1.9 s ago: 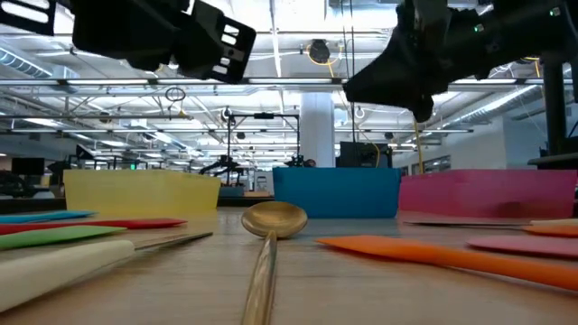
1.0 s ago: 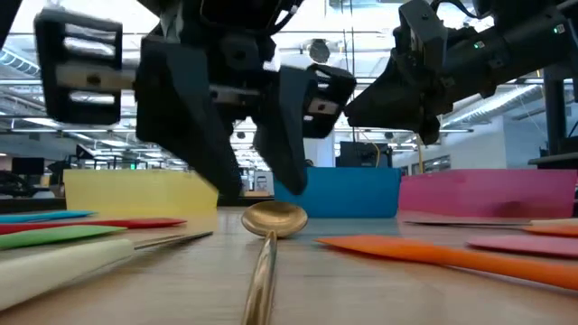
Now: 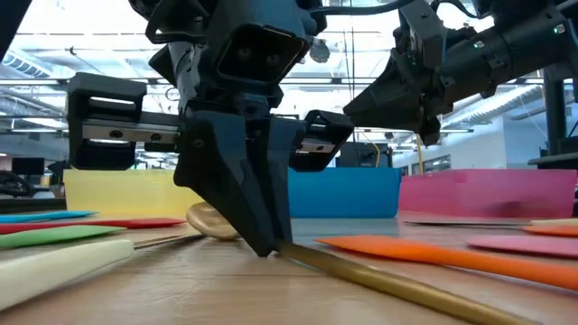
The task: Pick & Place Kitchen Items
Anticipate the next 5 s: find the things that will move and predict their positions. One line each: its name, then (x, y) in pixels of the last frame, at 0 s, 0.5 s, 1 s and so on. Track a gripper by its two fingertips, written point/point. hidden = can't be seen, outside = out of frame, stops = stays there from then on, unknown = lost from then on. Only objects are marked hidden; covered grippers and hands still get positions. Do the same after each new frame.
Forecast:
gold spoon: (332, 264) (323, 252) (314, 240) (332, 200) (350, 180) (361, 164) (361, 167) (362, 170) (364, 157) (392, 139) (438, 125)
orange spatula: (452, 257) (454, 257) (456, 257) (482, 238) (490, 238) stops
robot's left gripper: (266, 276)/(262, 276) (264, 249)/(258, 250) (287, 231)/(282, 233) (328, 195)/(327, 196) (353, 169)/(353, 170) (357, 159)/(356, 160) (356, 159)/(355, 161) (353, 158)/(351, 167) (320, 150)/(319, 160) (267, 139)/(264, 148) (255, 121)/(254, 128)
robot's right gripper: (342, 118)/(346, 126) (352, 103)/(355, 114) (353, 108)/(354, 117) (363, 159)/(367, 168) (354, 165)/(358, 175) (353, 169)/(355, 175) (358, 178)/(359, 179) (361, 182)/(362, 183) (357, 174)/(358, 175) (381, 129)/(382, 130) (437, 131)/(438, 131)

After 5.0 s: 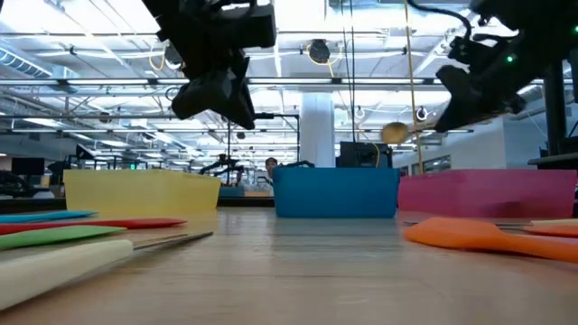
gold spoon: (438, 125) (495, 177) (494, 180) (494, 183) (493, 186) (493, 186) (490, 187) (485, 189) (480, 190) (488, 189) hidden
robot's left gripper: (255, 121)/(254, 128) (258, 131)/(257, 137) (259, 133)/(258, 139) (259, 141)/(257, 146) (276, 133)/(275, 138) (282, 130)/(281, 135) (282, 130)/(281, 135) (282, 130)/(281, 135) (284, 130)/(282, 134) (296, 131)/(295, 134) (297, 131)/(295, 134)
robot's right gripper: (437, 131)/(438, 131) (470, 178)/(473, 178) (462, 182)/(471, 182) (408, 129)/(420, 131) (395, 79)/(396, 91) (439, 166)/(448, 167) (475, 187)/(488, 184) (480, 180)/(494, 174) (452, 160)/(464, 159) (491, 187)/(506, 184) (447, 173)/(458, 175)

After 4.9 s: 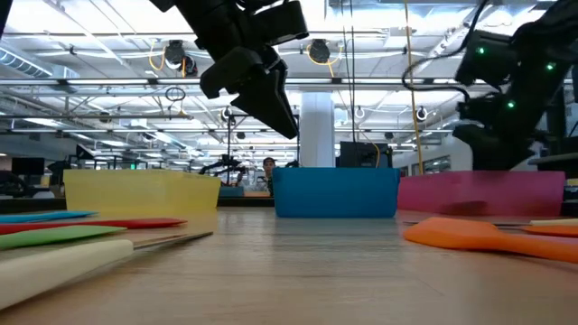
cream-handled knife: (515, 223) (515, 223) (515, 223) (515, 223) (514, 223) (512, 223) (439, 160) (380, 113) (350, 125) (343, 162) hidden
blue bin: (336, 192) (336, 192) (336, 192) (336, 192) (336, 192) (336, 192) (336, 192) (336, 192) (336, 192) (338, 191) (347, 187)
robot's left gripper: (297, 131)/(295, 134) (296, 132)/(294, 134) (296, 132)/(294, 134) (301, 128)/(301, 129) (304, 126)/(304, 127) (298, 131)/(297, 132) (276, 144)/(276, 145) (232, 148)/(232, 153) (196, 142)/(196, 148) (163, 137)/(165, 143) (148, 146)/(152, 151)
robot's right gripper: (467, 181)/(480, 180) (386, 86)/(389, 100) (415, 92)/(410, 108) outside outside outside (470, 184)/(468, 186) (380, 107)/(384, 109) (335, 123)/(340, 126) (339, 172)/(344, 173) (349, 202)/(355, 201)

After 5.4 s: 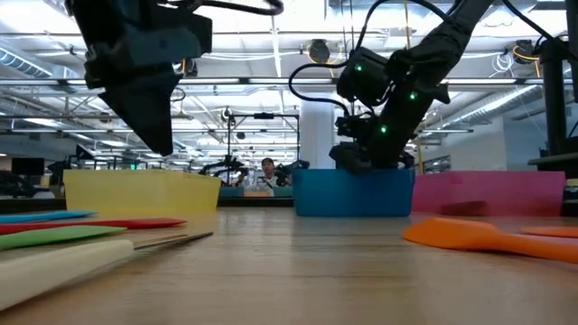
robot's left gripper: (161, 153)/(167, 154) (222, 110)/(234, 95) (148, 107)/(169, 87) (88, 97)/(113, 75) (117, 42)/(148, 12) outside outside outside outside (232, 46)/(250, 18) (95, 194)/(113, 179)
robot's right gripper: (346, 200)/(354, 198) (301, 137)/(311, 136) (295, 120)/(303, 119) (296, 123)/(304, 121) (304, 138)/(311, 135) (314, 152)/(319, 148) (317, 153)/(320, 149) (315, 148)/(318, 144) (331, 168)/(332, 163) (329, 167)/(331, 161) (327, 164)/(325, 154)

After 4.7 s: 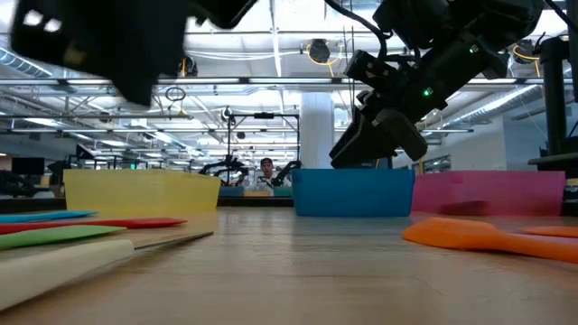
cream-handled knife: (90, 260) (90, 260) (90, 260) (103, 262) (115, 251) (128, 241) (184, 208) (281, 150) (343, 132) (343, 162) hidden
robot's left gripper: (147, 109)/(167, 82) (85, 218)/(103, 207) (92, 224)/(110, 217) (84, 283)/(101, 284) (142, 266)/(155, 269) (169, 252)/(177, 258) (213, 222)/(216, 224) (304, 134)/(307, 134) (342, 122)/(345, 121) (328, 176)/(332, 176) (320, 194)/(325, 194)
robot's right gripper: (330, 167)/(329, 159) (326, 162)/(324, 153) (325, 162)/(324, 152) (325, 161)/(323, 151) (328, 157)/(327, 151) (378, 114)/(374, 115) (404, 111)/(400, 117) (409, 116)/(405, 122) (410, 119)/(406, 124) (413, 125)/(409, 131) (416, 124)/(411, 130)

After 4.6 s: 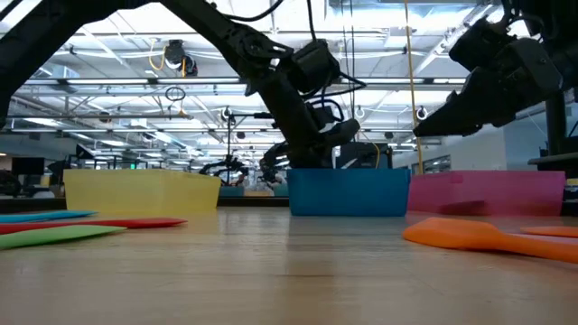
blue bin: (348, 192) (340, 192) (333, 192) stops
robot's left gripper: (327, 180)/(331, 180) (321, 198)/(325, 198) (319, 197)/(328, 196) (312, 138)/(320, 134) (229, 117)/(237, 114) (90, 102)/(95, 101) outside outside outside outside outside
robot's right gripper: (415, 130)/(411, 135) (415, 121)/(410, 127) (407, 107)/(401, 113) (394, 116)/(392, 116) (391, 119)/(390, 119) (391, 118)/(391, 121) (396, 120)/(391, 124) stops

